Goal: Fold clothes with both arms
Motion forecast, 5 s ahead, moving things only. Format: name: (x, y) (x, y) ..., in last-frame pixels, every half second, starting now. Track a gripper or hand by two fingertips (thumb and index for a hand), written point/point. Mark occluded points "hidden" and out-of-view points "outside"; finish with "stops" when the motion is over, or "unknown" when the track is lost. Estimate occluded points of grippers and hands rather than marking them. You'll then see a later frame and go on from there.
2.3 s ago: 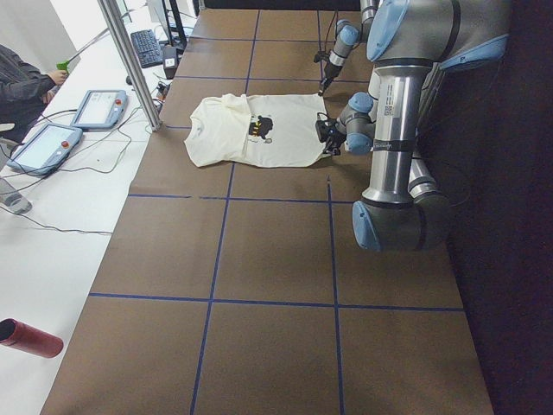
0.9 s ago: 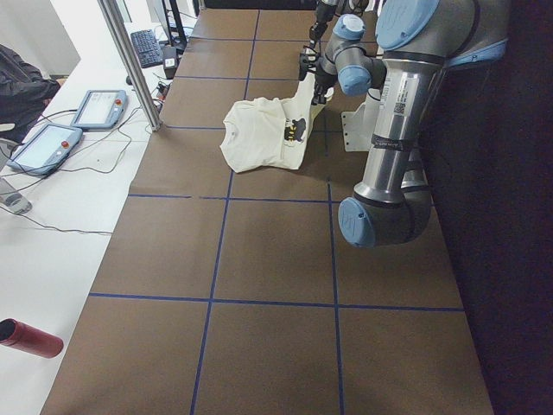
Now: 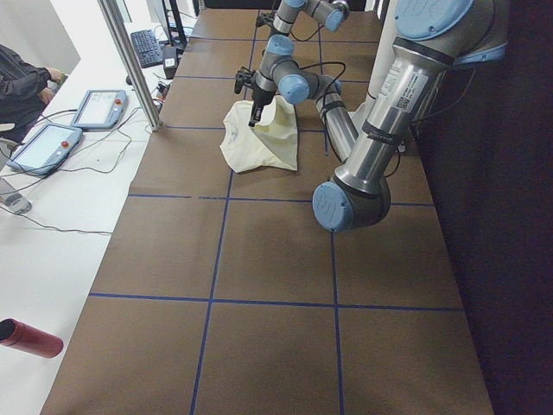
robot's left gripper: (250, 126)/(250, 126) (236, 145)/(236, 144) (229, 155)/(229, 154) (228, 156)/(228, 156) (229, 158)/(230, 152) (243, 159)/(248, 143) (271, 173)/(273, 160) (283, 175)/(285, 163) (289, 173)/(290, 162) (291, 172)/(292, 164) (287, 167)/(288, 167)
robot's right gripper: (265, 68)/(265, 68) (251, 80)/(252, 80) (246, 86)/(246, 86) (243, 85)/(243, 85) (242, 88)/(244, 85) (240, 87)/(247, 77) stops

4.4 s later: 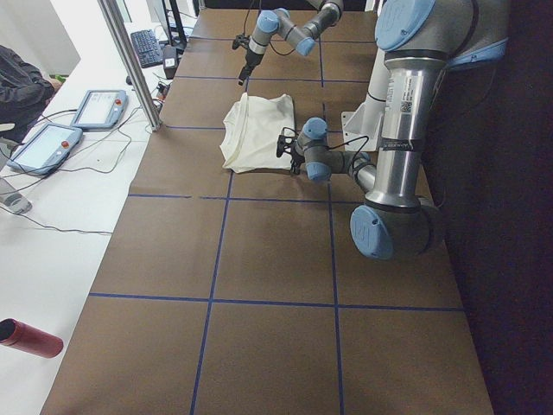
cream T-shirt: (258, 134) (257, 136) (253, 138) (241, 143) (233, 146) stops
person's hand: (56, 81)/(60, 86) (56, 82)/(60, 86) (54, 82)/(58, 87) (46, 82)/(50, 87) (41, 82)/(45, 88) (48, 83)/(51, 90) (54, 84)/(56, 91) stops
robot's left gripper: (291, 172)/(292, 163) (291, 167)/(291, 166) (259, 177)/(260, 177) (206, 181)/(207, 181) (182, 174)/(183, 173) (171, 184)/(179, 172) (173, 184)/(185, 169) stops
robot's right gripper: (241, 85)/(248, 76) (241, 86)/(248, 77) (241, 86)/(248, 77) (241, 86)/(248, 77) (242, 85)/(249, 77) (242, 96)/(250, 89) (237, 113)/(243, 108) (242, 119)/(247, 114) (245, 120)/(250, 115) stops

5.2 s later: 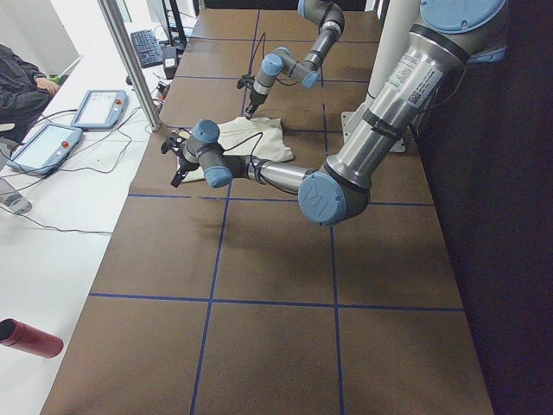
cream T-shirt: (236, 147) (239, 142) (247, 133) (254, 124) stops
robot's left gripper: (175, 186)/(187, 170) (178, 184)/(189, 168) (179, 184)/(190, 168) (180, 184)/(191, 168) (182, 181)/(193, 164) stops
robot's right gripper: (248, 119)/(248, 119) (251, 112)/(251, 112) (272, 97)/(272, 97) (278, 95)/(280, 93) (290, 99)/(289, 89) (304, 107)/(299, 94) (306, 109)/(302, 100) (306, 110)/(303, 104) (306, 108)/(305, 107) (302, 104)/(302, 104) (302, 96)/(302, 96)

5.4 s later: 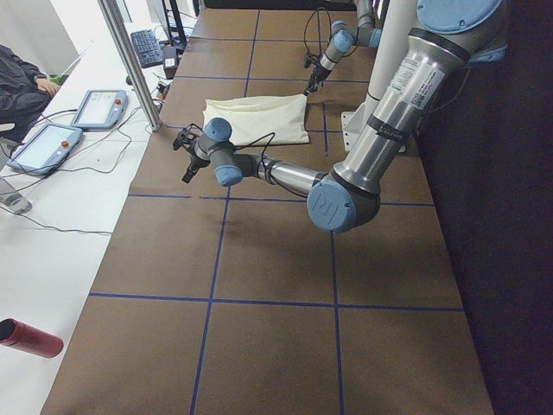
person's hand: (54, 84)/(56, 93) (54, 84)/(56, 93) (47, 79)/(48, 86) (19, 62)/(17, 62) (5, 49)/(1, 45) (3, 44)/(0, 39) (4, 43)/(0, 37) (4, 38)/(1, 32) (4, 34)/(1, 27) (3, 29)/(0, 22) (4, 25)/(1, 18)
robot's left gripper: (186, 181)/(197, 164) (186, 181)/(197, 165) (189, 177)/(199, 160) (225, 159)/(229, 140) (273, 149)/(271, 129) (294, 146)/(290, 133) (304, 146)/(300, 133) stops
robot's right gripper: (305, 95)/(305, 95) (307, 96)/(307, 96) (304, 94)/(305, 90) (295, 85)/(298, 81) (292, 81)/(296, 79) stops

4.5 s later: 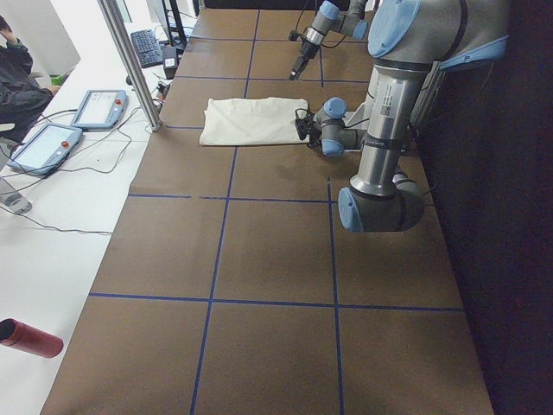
person's hand: (3, 29)/(0, 22) (4, 25)/(1, 19) (4, 23)/(1, 16) (4, 23)/(1, 17) (3, 24)/(0, 18) (3, 24)/(0, 18) (3, 23)/(0, 17) (3, 22)/(0, 16) (5, 27)/(4, 24) (9, 38)/(14, 44) (7, 35)/(8, 36)
robot's left gripper: (308, 144)/(303, 131) (308, 144)/(303, 131) (308, 143)/(304, 130) (307, 141)/(303, 131) (305, 138)/(304, 135) (304, 133)/(304, 132) stops
robot's right gripper: (290, 81)/(295, 79) (290, 81)/(295, 79) (290, 81)/(295, 79) (290, 81)/(295, 79) (290, 82)/(295, 80) (290, 84)/(297, 83) (293, 93)/(302, 92) (296, 103)/(307, 101) (297, 107)/(307, 105) stops

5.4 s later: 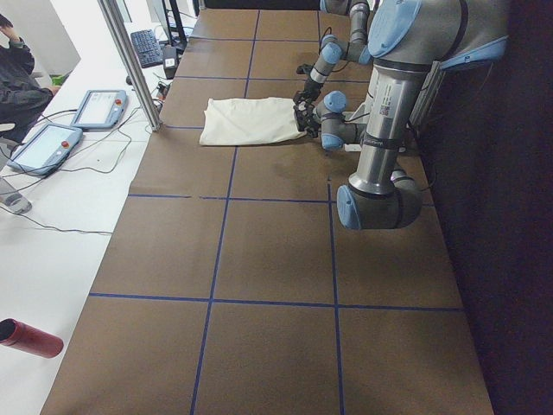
cream T-shirt: (253, 121) (253, 121) (253, 121) (256, 121) (265, 122) (274, 122) (273, 125) (269, 128) (266, 131) (264, 132) (263, 134)
person's hand: (3, 29)/(0, 22) (4, 28)/(0, 22) (4, 24)/(1, 18) (4, 23)/(1, 17) (5, 27)/(1, 21) (5, 30)/(1, 25) (21, 49)/(19, 48) (42, 73)/(43, 78) (54, 86)/(55, 93) stops
robot's left gripper: (304, 130)/(304, 129) (304, 130)/(304, 129) (304, 130)/(304, 129) (304, 127)/(304, 127) (312, 103)/(312, 102) (319, 93)/(319, 92) (309, 102)/(309, 101) (291, 109)/(291, 108) (273, 115)/(273, 115) (256, 128)/(256, 127) (253, 134)/(253, 134)
robot's right gripper: (295, 110)/(305, 108) (294, 110)/(305, 109) (293, 111)/(303, 110) (295, 110)/(296, 110) (295, 95)/(296, 95) (303, 80)/(304, 80) (294, 89)/(294, 89) (277, 95)/(278, 95) (262, 107)/(262, 107) (255, 110)/(255, 110) (252, 113)/(252, 113)

